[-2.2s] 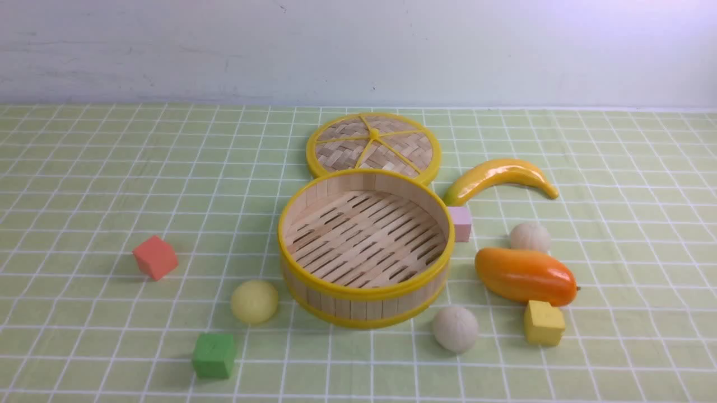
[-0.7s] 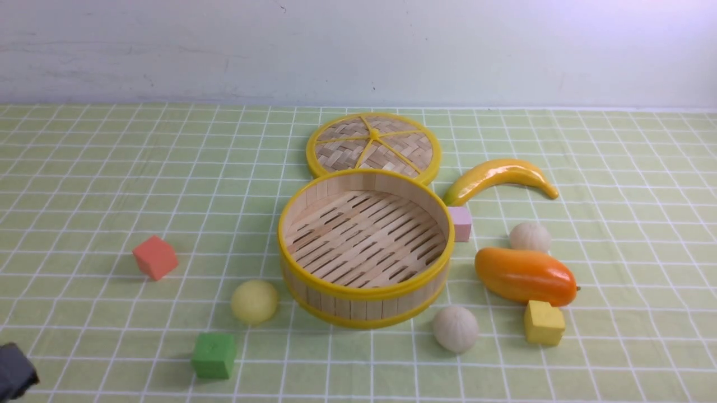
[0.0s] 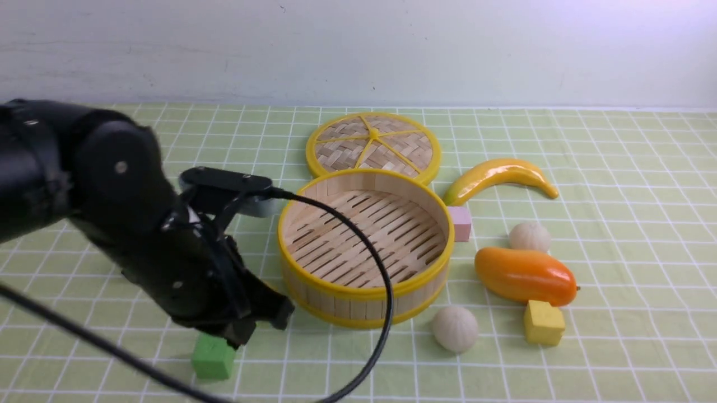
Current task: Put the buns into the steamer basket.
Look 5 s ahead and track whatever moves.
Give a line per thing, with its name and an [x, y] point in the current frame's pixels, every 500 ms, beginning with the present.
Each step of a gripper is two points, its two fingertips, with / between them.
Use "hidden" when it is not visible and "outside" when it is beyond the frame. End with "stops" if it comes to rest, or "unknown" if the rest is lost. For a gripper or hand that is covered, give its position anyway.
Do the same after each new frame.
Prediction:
yellow bun: hidden hidden [255, 302] [280, 277] [305, 251] [321, 239] [322, 247] stops
robot's left gripper: [244, 333]/[244, 333] [251, 288]/[253, 288] [249, 282]/[269, 292] [257, 291]/[269, 297] [265, 229]/[265, 229] [326, 244]/[331, 246] [291, 174]/[304, 177] [124, 283]/[124, 283] [44, 386]/[44, 386] [57, 390]/[57, 390] [60, 389]/[60, 389]
robot's right gripper: outside outside outside outside outside outside outside outside outside [660, 367]/[678, 369] [502, 332]/[521, 327]

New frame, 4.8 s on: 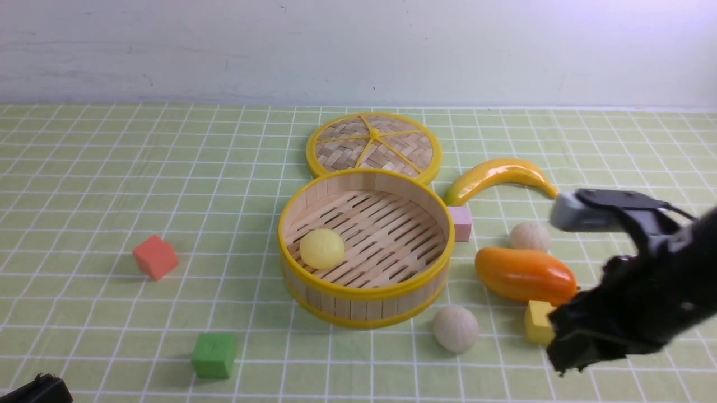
white bun: [456, 328] [456, 329] [457, 330] [448, 319] [426, 291] [403, 263] [394, 252] stops
white bun: [529, 240] hidden hidden hidden hidden [529, 240] [529, 240] [529, 240] [529, 240] [530, 240] [476, 232]
robot's right gripper: [552, 356]/[569, 353] [472, 303]/[498, 296] [444, 313]/[470, 307] [453, 321]/[459, 319] [433, 227]/[435, 227] [390, 246]/[412, 240] [526, 208]/[563, 206] [526, 220]/[558, 220] [521, 219]/[547, 221] [527, 225]/[536, 226] [500, 176]/[501, 176]

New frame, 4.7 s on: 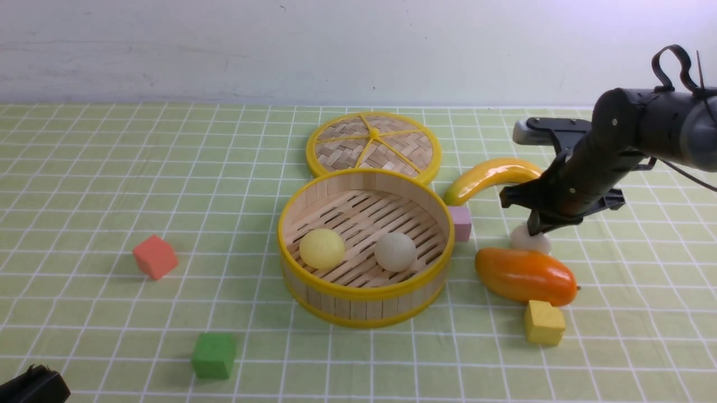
white bun: [530, 241] [440, 227] [367, 215] stops
robot's left gripper: [54, 380]/[60, 384] [50, 374]/[58, 379] [56, 385]/[65, 390] [55, 386]/[66, 392] [56, 387]/[67, 393] [55, 386]/[67, 393] [55, 386]/[68, 394] [56, 390]/[71, 398] [51, 385]/[67, 394] outside outside
robot's right gripper: [532, 227]/[533, 227] [434, 162]/[435, 162] [368, 202]/[380, 201] [435, 153]/[463, 150] [596, 281]/[596, 281] [692, 374]/[692, 374] outside outside stops

